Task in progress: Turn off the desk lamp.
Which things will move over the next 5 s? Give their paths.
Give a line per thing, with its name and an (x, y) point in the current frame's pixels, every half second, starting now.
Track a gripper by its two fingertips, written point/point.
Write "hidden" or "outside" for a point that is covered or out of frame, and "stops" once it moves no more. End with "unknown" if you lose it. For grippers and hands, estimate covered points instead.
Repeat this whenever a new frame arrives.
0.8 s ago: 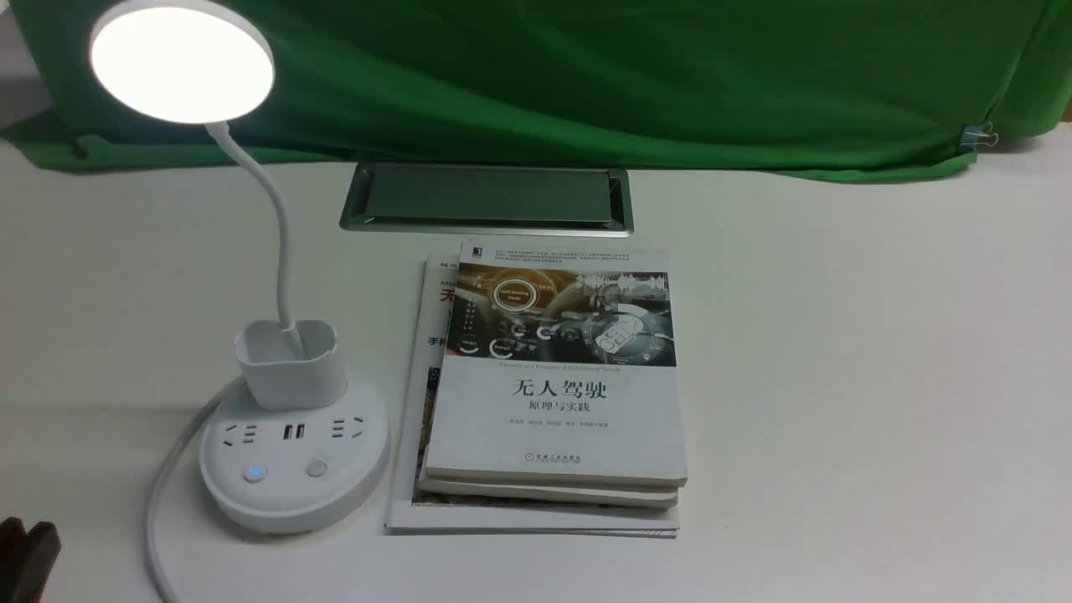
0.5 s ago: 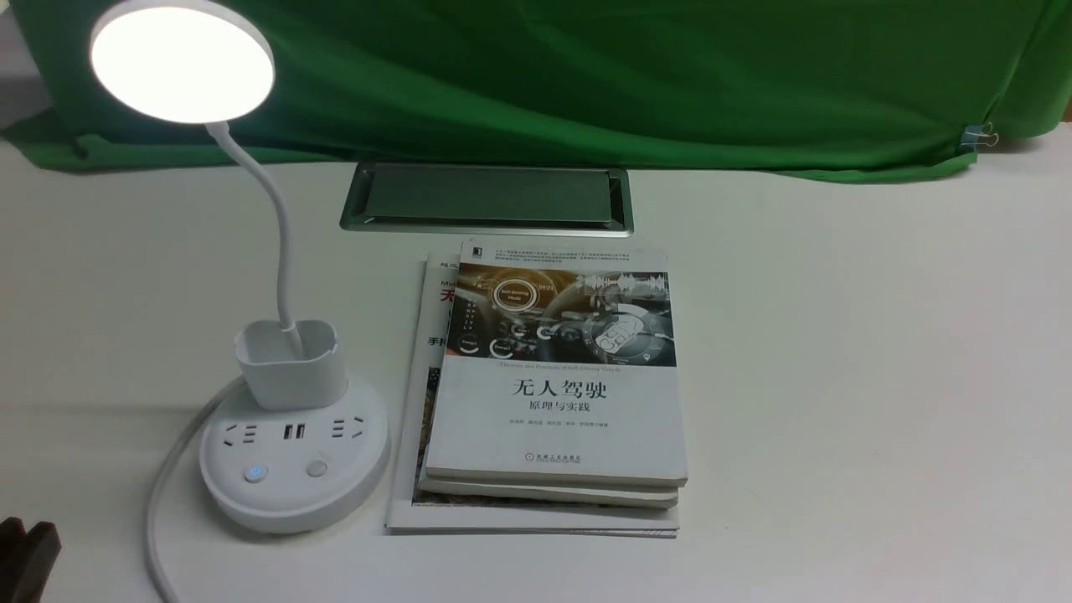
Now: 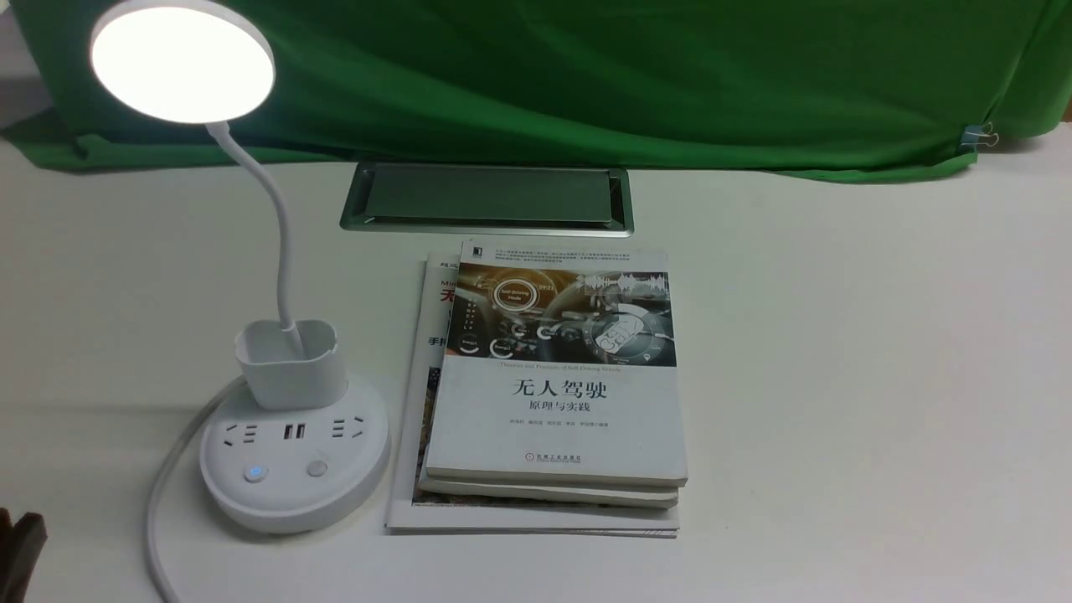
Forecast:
robot's left gripper: outside/(14, 531) outside outside (156, 388)/(171, 387) (307, 429)/(308, 429) (330, 469)/(331, 469) (331, 464)/(332, 465) (330, 409)/(331, 409) (233, 266)/(235, 266) (74, 212)/(77, 213) (8, 496)/(11, 496)

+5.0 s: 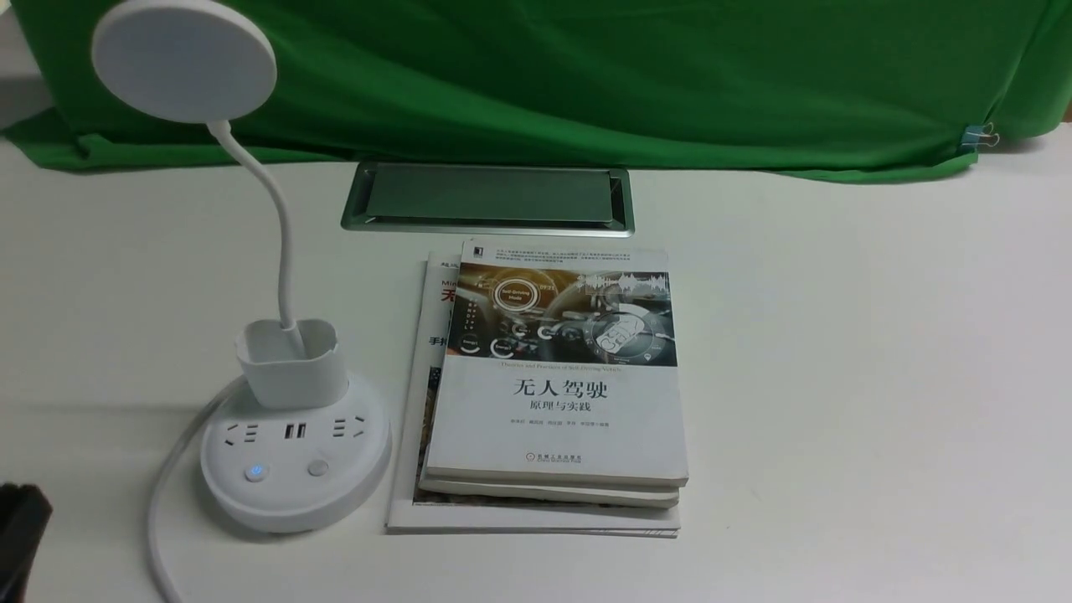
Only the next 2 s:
robot's left gripper: (8, 496)/(11, 496) (30, 539)/(32, 539) stops

